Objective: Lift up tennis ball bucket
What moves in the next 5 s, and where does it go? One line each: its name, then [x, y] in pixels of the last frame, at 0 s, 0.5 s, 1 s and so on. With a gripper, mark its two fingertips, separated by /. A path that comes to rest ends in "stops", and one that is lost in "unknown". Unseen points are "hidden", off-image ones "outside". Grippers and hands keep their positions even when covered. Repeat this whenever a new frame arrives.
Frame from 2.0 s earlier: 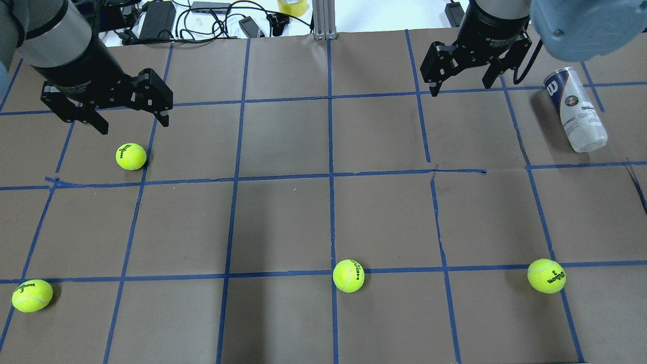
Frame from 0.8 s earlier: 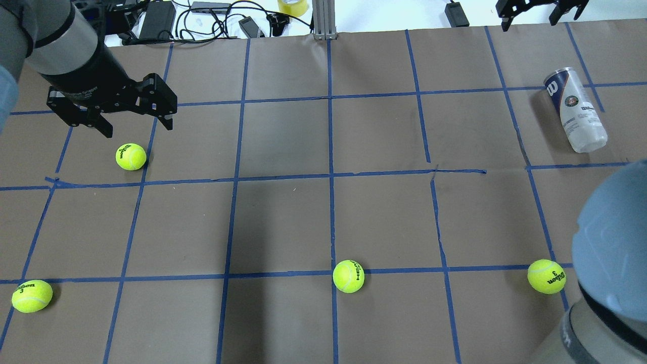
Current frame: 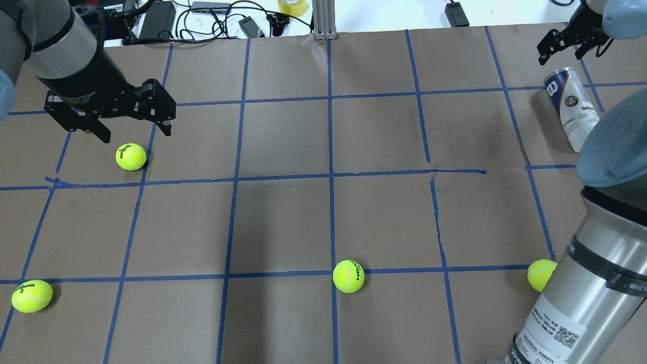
white and navy tennis ball can: [575, 109] [575, 109] [575, 109] [575, 109] [576, 109] [577, 104] [547, 88] [477, 83] [422, 96] [380, 116] [338, 135]
robot's left gripper: [112, 139]/[167, 131] [111, 139]/[166, 133] [111, 140]/[167, 133] [111, 140]/[166, 133] [111, 140]/[166, 134] [110, 140]/[166, 134] [101, 140]/[158, 135] [99, 140]/[156, 135] [104, 138]/[160, 132] stops
robot's right gripper: [544, 59]/[578, 54] [544, 74]/[575, 67] [544, 83]/[575, 76] [544, 86]/[574, 79] [544, 85]/[571, 80] [548, 75]/[575, 71] [511, 58]/[537, 51] [424, 68]/[442, 51] [342, 99]/[346, 74] [292, 135]/[289, 109] [277, 156]/[271, 129]

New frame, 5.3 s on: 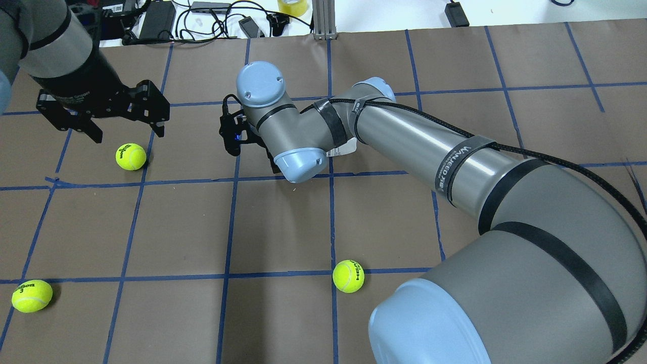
white and navy tennis ball can: [313, 147] [310, 142] [305, 130] [301, 115] [298, 107] [300, 113] [302, 119] [301, 117] [300, 113] stops
robot's left gripper: [104, 139]/[160, 133] [104, 138]/[160, 132] [107, 138]/[162, 131] [154, 126]/[199, 113] [207, 104]/[241, 86] [235, 94]/[261, 72] [245, 99]/[268, 77] [248, 119]/[271, 97] [253, 130]/[275, 109] [255, 124]/[276, 101] [260, 123]/[280, 100]
robot's right gripper: [277, 164]/[271, 137] [283, 161]/[278, 129] [324, 120]/[327, 88] [362, 96]/[376, 64] [398, 92]/[420, 55] [422, 111]/[447, 74] [421, 111]/[457, 80] [449, 92]/[503, 78] [458, 79]/[515, 73] [464, 83]/[523, 76] [467, 87]/[524, 79]

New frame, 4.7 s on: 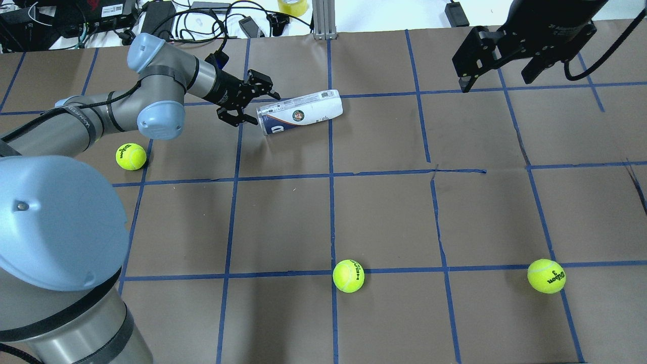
white and navy tennis ball can: [300, 111] [302, 112] [306, 108] [283, 99] [249, 104] [254, 103] [260, 106] stops
robot's left gripper: [257, 121]/[278, 98] [264, 120]/[283, 98] [276, 108]/[281, 102] [264, 81]/[266, 79] [244, 81]/[246, 80] [256, 81]/[259, 80] [266, 89]/[269, 89] [267, 93]/[277, 91] [252, 82]/[291, 74] [217, 69]/[265, 65] [153, 86]/[204, 85]

